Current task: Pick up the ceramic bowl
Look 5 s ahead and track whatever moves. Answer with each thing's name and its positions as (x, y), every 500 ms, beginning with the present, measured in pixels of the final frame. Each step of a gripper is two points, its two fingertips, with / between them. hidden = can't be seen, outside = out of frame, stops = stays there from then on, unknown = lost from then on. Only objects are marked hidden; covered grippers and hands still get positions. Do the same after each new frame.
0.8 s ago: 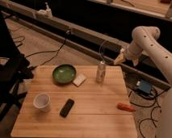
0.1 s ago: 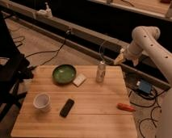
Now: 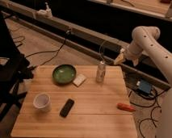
robot's right gripper: (133, 67)/(116, 66) (133, 67)/(116, 66) (133, 67)/(116, 66) (133, 66)/(116, 65) (125, 57)/(108, 57) (109, 55)/(94, 57) (96, 58)/(81, 63) (98, 60)/(84, 65) (88, 62)/(75, 68) (83, 64)/(69, 70) (82, 66)/(68, 71)

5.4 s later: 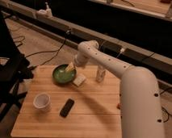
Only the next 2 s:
green ceramic bowl: (64, 74) (64, 74) (64, 74) (63, 75) (61, 76)
robot's right gripper: (83, 70)/(69, 73) (80, 72)/(66, 74) (78, 75)/(65, 77) (74, 78)/(69, 79) (72, 76)/(72, 76)

